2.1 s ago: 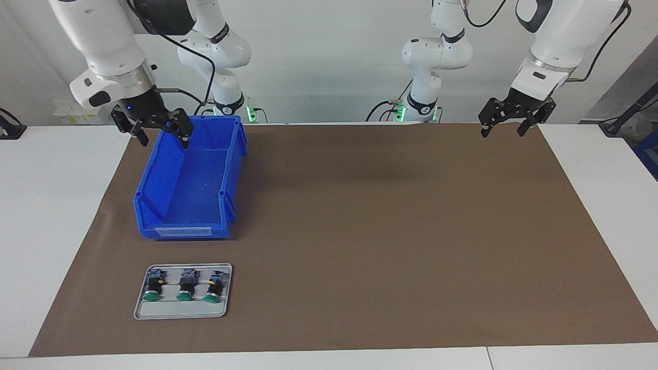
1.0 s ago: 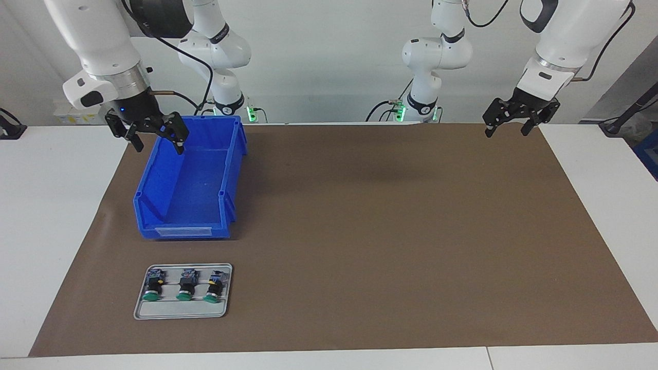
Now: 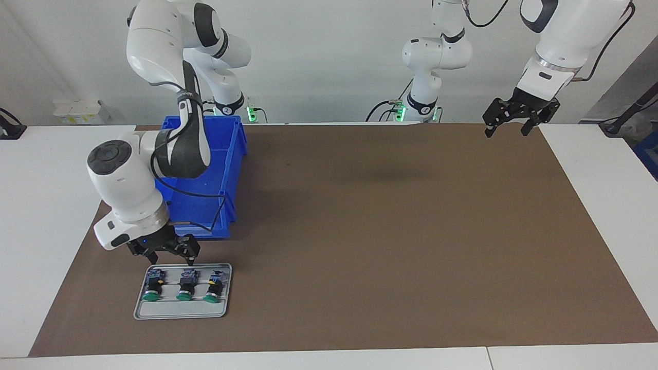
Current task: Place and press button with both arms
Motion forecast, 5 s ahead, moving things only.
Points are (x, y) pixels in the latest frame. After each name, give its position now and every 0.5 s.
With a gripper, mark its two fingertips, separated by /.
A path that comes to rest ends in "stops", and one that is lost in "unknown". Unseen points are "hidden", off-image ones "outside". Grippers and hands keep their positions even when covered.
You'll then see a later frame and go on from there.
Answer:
green-capped push button: (187, 285) (187, 285) (187, 285) (185, 283) (202, 259) (280, 229) (332, 210) (356, 205) (370, 205) stops
robot's right gripper: (156, 260)/(190, 261) (162, 280)/(192, 280) (174, 281)/(200, 281) (179, 282)/(193, 282) (202, 250)/(215, 253) (286, 223)/(296, 229) (336, 201)/(343, 210) (364, 202)/(368, 211) (374, 201)/(377, 210) (373, 200)/(377, 211) (353, 199)/(362, 220)

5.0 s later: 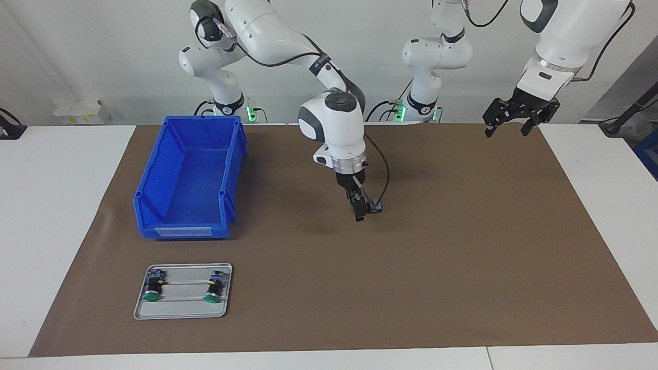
robot's left gripper: (490, 134)/(524, 132) (490, 134)/(524, 132) (478, 133)/(513, 133) (438, 144)/(473, 155) (378, 159)/(404, 178) (364, 179)/(384, 200) (360, 196)/(376, 217) (357, 195)/(371, 217) (356, 195)/(366, 215) (359, 197)/(367, 218) (359, 199)/(366, 217)
robot's right gripper: (351, 199)/(360, 220) (296, 192)/(309, 211) (223, 186)/(243, 203) (167, 169)/(196, 179) (133, 138)/(169, 145) (134, 129)/(172, 132) (139, 130)/(178, 133) stops

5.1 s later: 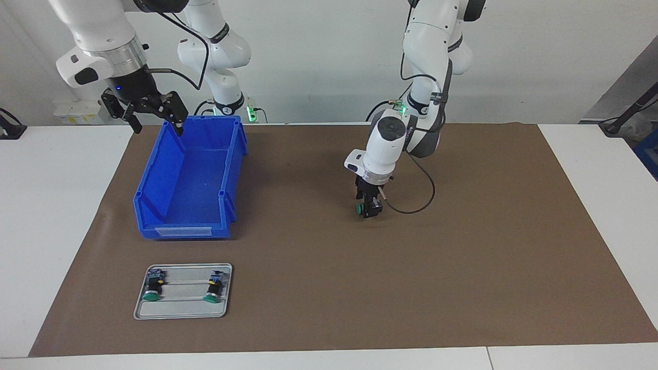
green-capped push button: (370, 208) (369, 207) (373, 209) (376, 212) (384, 213) (417, 207) (450, 200) (454, 190) (437, 184) (411, 186) (387, 190)
robot's left gripper: (358, 199)/(366, 217) (358, 201)/(363, 215) (359, 204)/(362, 212) (361, 206)/(365, 214) (372, 215)/(377, 222) (394, 211)/(401, 220) (438, 200)/(444, 210) (460, 187)/(466, 196) (428, 180)/(433, 189) (400, 184)/(405, 192) (382, 187)/(388, 196)

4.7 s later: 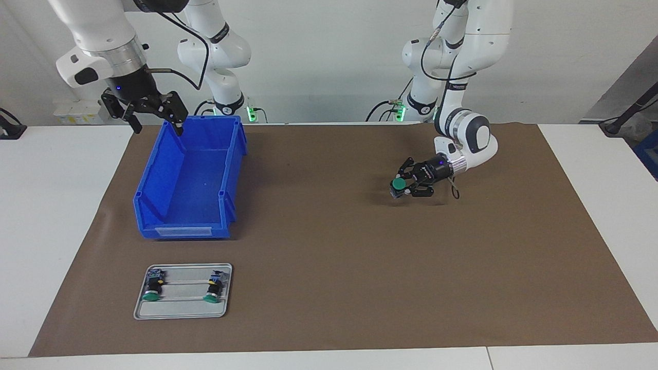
green-capped push button: (398, 188) (380, 193) (379, 205) (376, 216) (364, 204) (364, 195) stops
robot's left gripper: (392, 185)/(398, 194) (372, 190)/(377, 198) (373, 205)/(380, 213) (370, 217)/(377, 225) (357, 203)/(363, 211) (357, 193)/(362, 201) (357, 191)/(362, 199) (356, 187)/(364, 200) (355, 183)/(368, 202) stops

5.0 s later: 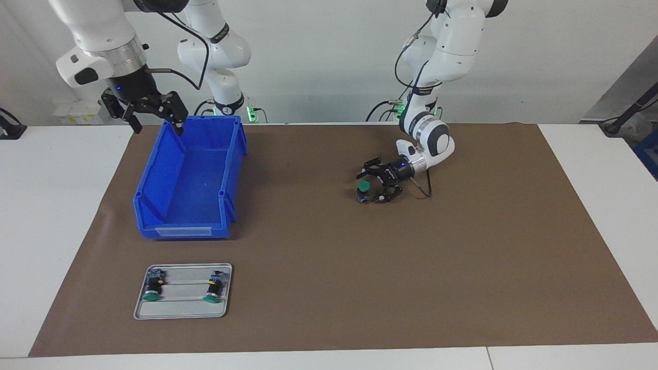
robot's left gripper: (358, 180)/(372, 201) (368, 181)/(383, 202) (391, 183)/(406, 203) (432, 192)/(449, 215) (456, 192)/(474, 218) (468, 181)/(490, 206) (476, 169)/(508, 183) (477, 167)/(512, 170) (483, 157)/(518, 155) (476, 153)/(509, 152) (480, 153)/(512, 153)

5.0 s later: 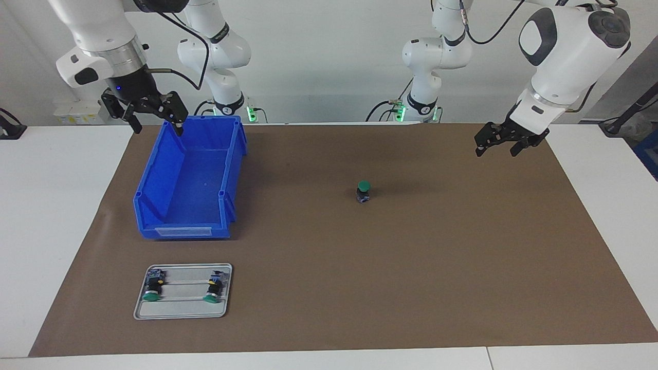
robot's left gripper: (481, 153)/(513, 152) (490, 143)/(525, 143) (496, 138)/(532, 140) (491, 139)/(526, 140) (495, 139)/(530, 140) stops

